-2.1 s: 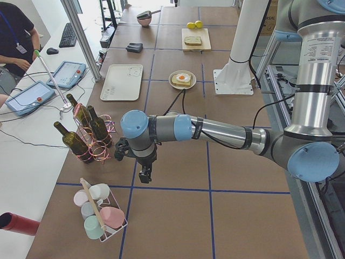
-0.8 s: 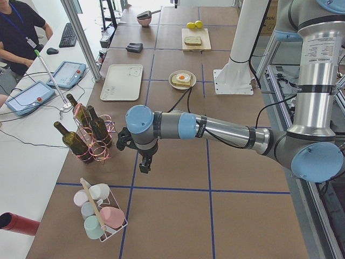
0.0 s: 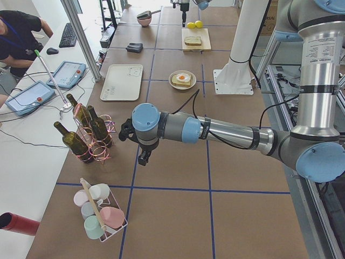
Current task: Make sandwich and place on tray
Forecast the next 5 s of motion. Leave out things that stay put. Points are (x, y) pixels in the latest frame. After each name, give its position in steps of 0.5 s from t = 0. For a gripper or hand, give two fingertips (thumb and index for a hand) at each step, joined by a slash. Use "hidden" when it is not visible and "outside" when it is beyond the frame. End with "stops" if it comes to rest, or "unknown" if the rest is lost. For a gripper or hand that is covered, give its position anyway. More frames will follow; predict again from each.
plain bread slice: (193, 40) (193, 40) (193, 40) (193, 40) (193, 40) (192, 43) (188, 49) (184, 56) (185, 69) (184, 73) (182, 75)
human hand on the left: (30, 62)/(33, 64) (30, 49)/(33, 52) (31, 36)/(34, 40) (29, 30)/(32, 33) (26, 30)/(29, 32) stops
human hand on the right: outside outside (23, 51)/(23, 56) outside outside outside outside (2, 42)/(0, 44) stops
robot's left gripper: (146, 161)/(155, 143) (148, 159)/(156, 142) (150, 157)/(158, 139) (153, 157)/(161, 139) (154, 158)/(163, 140) (155, 154)/(163, 136) (154, 149)/(163, 131) (151, 146)/(161, 129) stops
robot's right gripper: (185, 29)/(185, 26) (191, 35)/(190, 32) (193, 39)/(192, 36) (193, 40)/(193, 38) (193, 40)/(193, 40) (194, 39)/(194, 39) (191, 41)/(191, 41) (185, 53)/(185, 53) (185, 67)/(185, 67) (185, 72)/(185, 72) (183, 72)/(183, 72)

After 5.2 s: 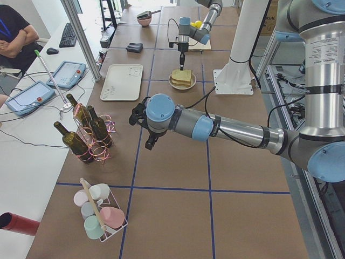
plain bread slice: (182, 76) (181, 76) (181, 76) (181, 76) (181, 76) (181, 76) (181, 76) (181, 76) (181, 74) (180, 72) (177, 69)
round white plate: (182, 80) (182, 80) (182, 80) (182, 80) (182, 80) (182, 80) (182, 80) (182, 80) (182, 78) (181, 75) (178, 73)
robot's left gripper: (152, 145)/(161, 128) (152, 144)/(161, 128) (152, 135)/(158, 118) (160, 110)/(162, 96) (174, 95)/(174, 85) (183, 93)/(183, 85) (186, 93)/(185, 87) (184, 93)/(184, 87) (184, 91)/(184, 88) (184, 90)/(184, 89) (181, 83)/(181, 82)
robot's right gripper: (182, 72)/(182, 72) (182, 73)/(182, 73) (181, 71)/(182, 70) (174, 53)/(177, 52) (169, 40)/(172, 38) (171, 35)/(173, 33) stops

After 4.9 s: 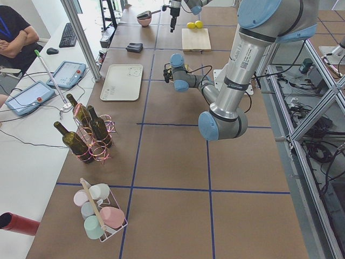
plain bread slice: (180, 70) (160, 68) (141, 67) (134, 71) (127, 74) (124, 76) stops
round white plate: (181, 73) (162, 72) (143, 70) (136, 73) (129, 77) (126, 78) stops
bread slice with fried egg: hidden hidden (142, 70) (135, 74) (127, 77) (125, 79) stops
robot's left gripper: (182, 84)/(182, 83) (172, 78)/(172, 78) (155, 76)/(154, 75) (142, 80)/(142, 80) (139, 83)/(139, 83) (138, 83)/(137, 83) (138, 84)/(137, 83) (146, 87)/(139, 79) (160, 95)/(157, 83) (152, 119)/(157, 106) (143, 147)/(152, 133)
robot's right gripper: (173, 34)/(174, 32) (173, 34)/(175, 32) (173, 34)/(175, 32) (173, 34)/(175, 32) (173, 34)/(175, 32) (174, 34)/(175, 31) (174, 34)/(175, 31) (174, 33)/(175, 31) (175, 26)/(176, 23) (177, 15)/(176, 10) (182, 7)/(180, 2)

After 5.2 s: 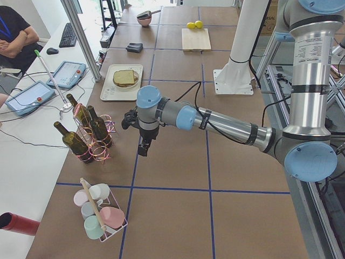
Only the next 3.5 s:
robot's left gripper: (145, 155)/(154, 140) (154, 165)/(162, 148) (152, 162)/(161, 146) (153, 165)/(161, 149) (156, 164)/(161, 146) (156, 165)/(162, 147) (156, 172)/(161, 154) (156, 179)/(161, 160)

